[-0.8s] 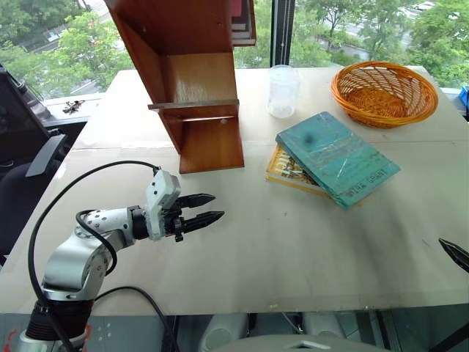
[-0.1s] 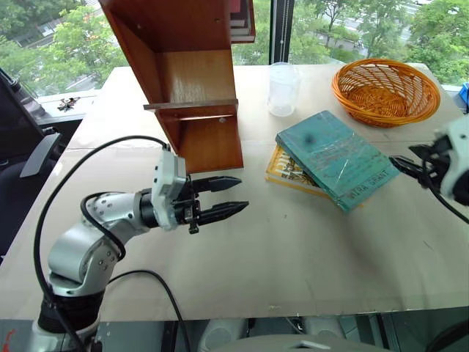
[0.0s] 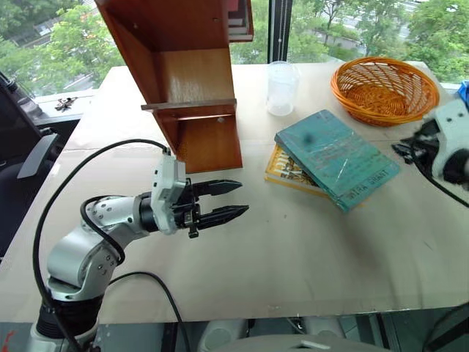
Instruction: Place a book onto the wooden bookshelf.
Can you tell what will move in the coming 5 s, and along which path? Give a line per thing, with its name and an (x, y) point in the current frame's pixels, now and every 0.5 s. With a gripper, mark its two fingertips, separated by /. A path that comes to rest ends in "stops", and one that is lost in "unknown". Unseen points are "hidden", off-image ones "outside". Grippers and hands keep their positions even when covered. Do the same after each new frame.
teal book: (336, 158) (336, 158) (311, 162) (311, 165) (311, 165) (318, 164) (321, 165) (313, 161) (343, 125) (326, 78) (296, 48)
left gripper: (243, 184)/(249, 207) (241, 191)/(250, 213) (234, 199)/(244, 220) (237, 194)/(249, 203) (267, 183)/(274, 181) (289, 183)/(293, 175) (294, 184)/(297, 177) (285, 181)/(288, 175) (290, 146)/(293, 142) (275, 84)/(280, 86) (257, 46)/(263, 53)
right gripper: (391, 145)/(400, 141) (374, 145)/(378, 136) (340, 144)/(342, 139) (369, 174)/(379, 159) (391, 215)/(411, 181) (397, 230)/(423, 189) (390, 230)/(417, 190) (381, 225)/(407, 186) (381, 201)/(408, 166) (377, 180)/(403, 146) (373, 164)/(397, 130)

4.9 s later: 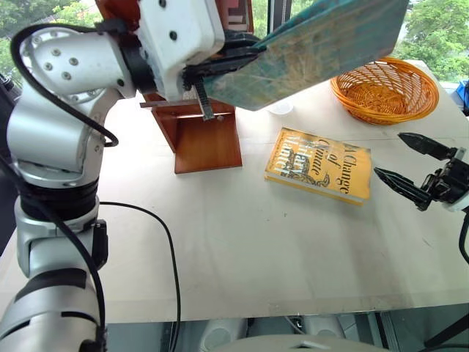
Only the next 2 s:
teal book: (308, 43) (248, 69) (199, 90) (200, 86) (204, 90)
left gripper: (261, 41)/(267, 48) (240, 68)/(246, 77) (223, 87)/(229, 98) (221, 96)/(229, 109) (237, 160)/(248, 176)
right gripper: (374, 168)/(398, 134) (372, 150)/(396, 113) (371, 136)/(395, 96) (373, 138)/(397, 99) (382, 153)/(405, 117)

